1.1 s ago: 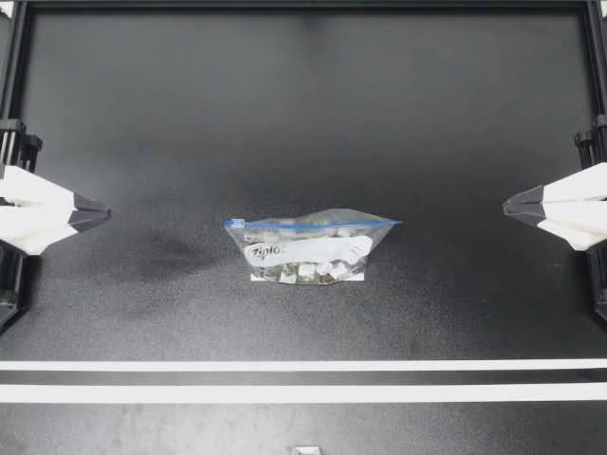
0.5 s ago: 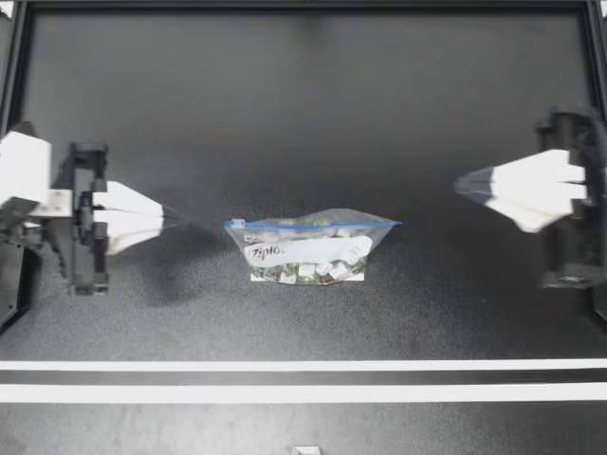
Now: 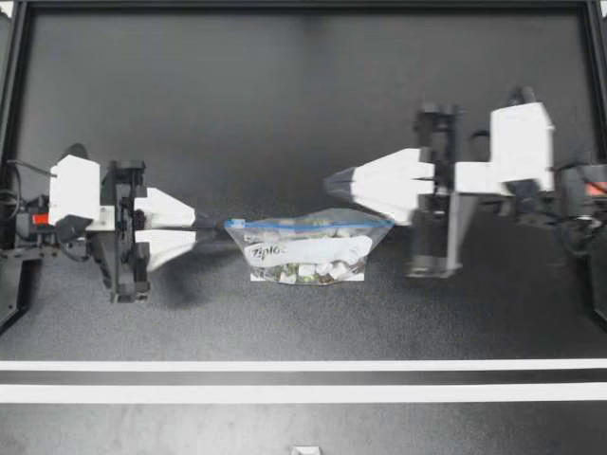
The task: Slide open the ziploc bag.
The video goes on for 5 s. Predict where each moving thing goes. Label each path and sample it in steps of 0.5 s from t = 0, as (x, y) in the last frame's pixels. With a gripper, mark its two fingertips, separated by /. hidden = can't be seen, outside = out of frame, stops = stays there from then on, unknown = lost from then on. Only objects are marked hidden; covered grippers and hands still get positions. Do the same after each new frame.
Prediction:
left gripper: (219, 224)/(219, 233) (234, 216)/(233, 250) (243, 218)/(242, 246) (245, 231)/(245, 235) (245, 232)/(245, 235) (245, 232)/(245, 235) (246, 231)/(246, 234) (248, 230)/(248, 234) (246, 229)/(246, 233) (240, 229)/(240, 232) (237, 227)/(237, 231)
right gripper: (324, 181)/(324, 188) (269, 179)/(265, 212) (237, 191)/(234, 225) (235, 203)/(232, 237) (234, 213)/(233, 237) (242, 221)/(241, 231) (254, 225)/(254, 231) (266, 227)/(266, 233) (284, 226)/(285, 232) (325, 220)/(326, 225) (361, 215)/(362, 221)

